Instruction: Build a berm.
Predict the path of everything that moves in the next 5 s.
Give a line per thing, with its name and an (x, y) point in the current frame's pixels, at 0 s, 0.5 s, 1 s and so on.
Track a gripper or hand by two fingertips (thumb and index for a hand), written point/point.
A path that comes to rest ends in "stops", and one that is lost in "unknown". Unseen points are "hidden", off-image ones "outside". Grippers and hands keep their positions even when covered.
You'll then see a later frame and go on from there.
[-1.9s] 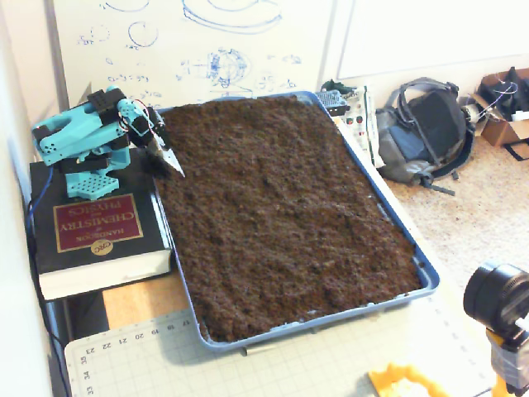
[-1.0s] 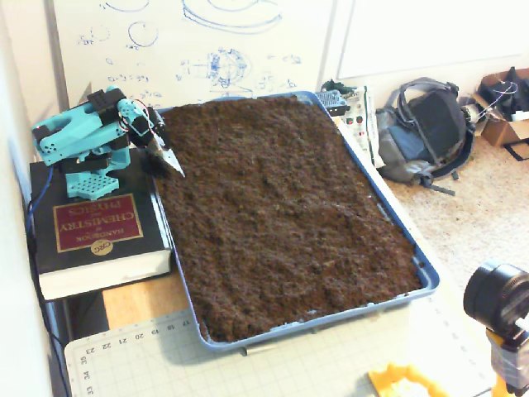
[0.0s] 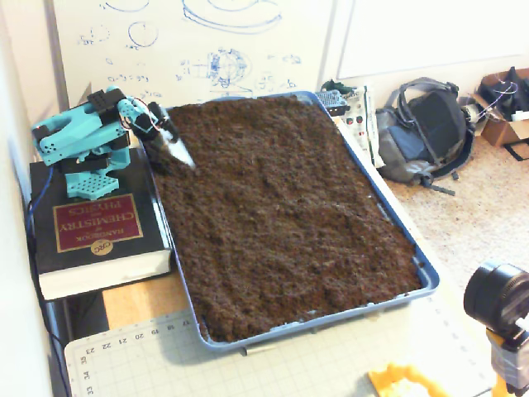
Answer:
gripper with white blade: (194, 167)/(182, 145) (205, 160)/(194, 139) (215, 154)/(207, 133) (238, 141)/(228, 121) (269, 137)/(257, 116) (283, 139)/(274, 116) (270, 136)/(261, 115) (299, 135)/(287, 106) (303, 155)/(290, 133) (299, 155)/(287, 131) (293, 150)/(283, 123)
hand on the left: outside outside outside outside (469, 126)/(461, 146) (442, 126)/(433, 147) (404, 116)/(401, 139) (395, 114)/(393, 137) (399, 117)/(397, 141) stops
hand on the right: outside outside outside outside (490, 196)/(511, 215) (481, 199)/(504, 215) (457, 176)/(480, 189) (452, 174)/(476, 185) (455, 178)/(479, 188) stops

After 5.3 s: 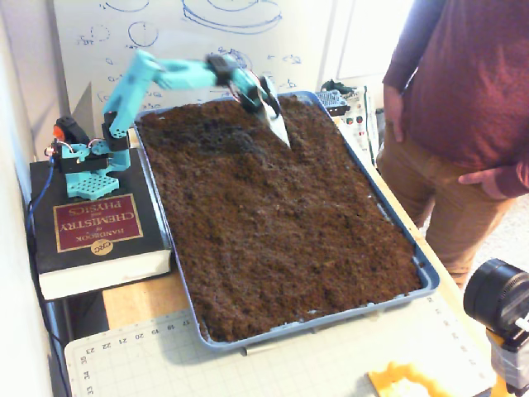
gripper with white blade: (289, 147)/(281, 118) (294, 165)/(288, 144) (265, 167)/(257, 149) (286, 157)/(276, 129) (308, 146)/(296, 109) (287, 137)/(277, 112) (276, 148)/(265, 126) (271, 146)/(261, 123) (284, 153)/(275, 130) (294, 161)/(284, 140) (281, 161)/(271, 141)

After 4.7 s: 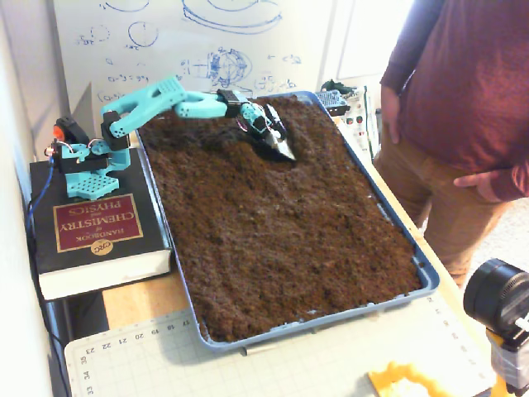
gripper with white blade: (295, 160)/(284, 140) (271, 161)/(262, 142) (267, 153)/(258, 129) (305, 152)/(295, 115) (332, 185)/(316, 152) (326, 200)/(307, 176) (300, 201)/(285, 180) (287, 193)/(274, 168) (293, 183)/(279, 156) (304, 175)/(288, 149) (309, 168)/(292, 144)

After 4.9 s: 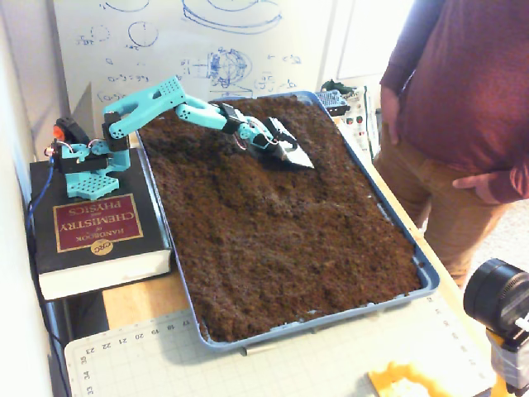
gripper with white blade: (313, 168)/(296, 144) (294, 170)/(278, 145) (274, 172)/(260, 147) (292, 171)/(278, 143) (329, 172)/(310, 146) (341, 198)/(319, 174) (334, 228)/(318, 201) (334, 228)/(316, 203) (319, 231)/(304, 207) (295, 233)/(283, 209) (290, 235)/(277, 211)

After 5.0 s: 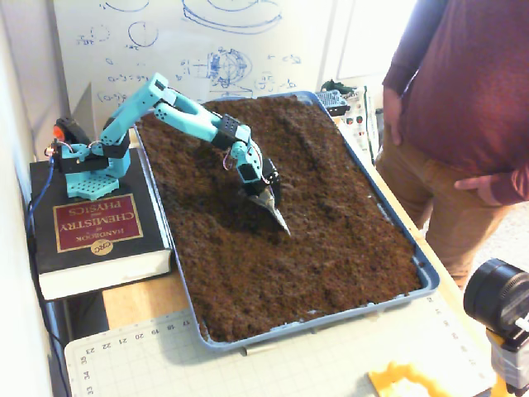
gripper with white blade: (290, 235)/(277, 211) (311, 182)/(296, 153) (335, 173)/(319, 137) (334, 189)/(320, 154) (319, 192)/(304, 161) (303, 195)/(287, 169) (285, 196)/(269, 173) (274, 186)/(263, 157) (272, 153)/(265, 123) (277, 144)/(270, 119) (283, 155)/(271, 134)

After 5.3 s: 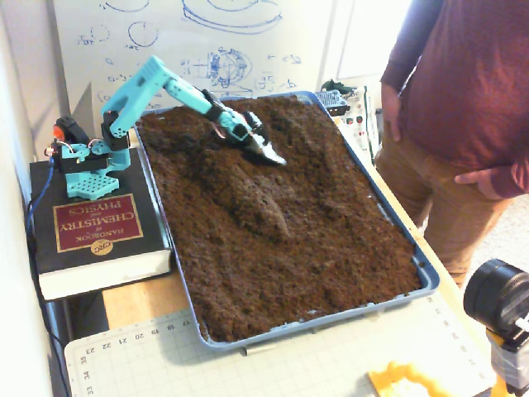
gripper with white blade: (286, 164)/(270, 145) (265, 169)/(250, 148) (220, 151)/(214, 129) (191, 160)/(187, 138) (180, 178)/(171, 156) (183, 178)/(173, 156) (172, 183)/(163, 161) (179, 187)/(169, 162) (187, 184)/(178, 162) (214, 165)/(203, 146) (224, 160)/(212, 139)

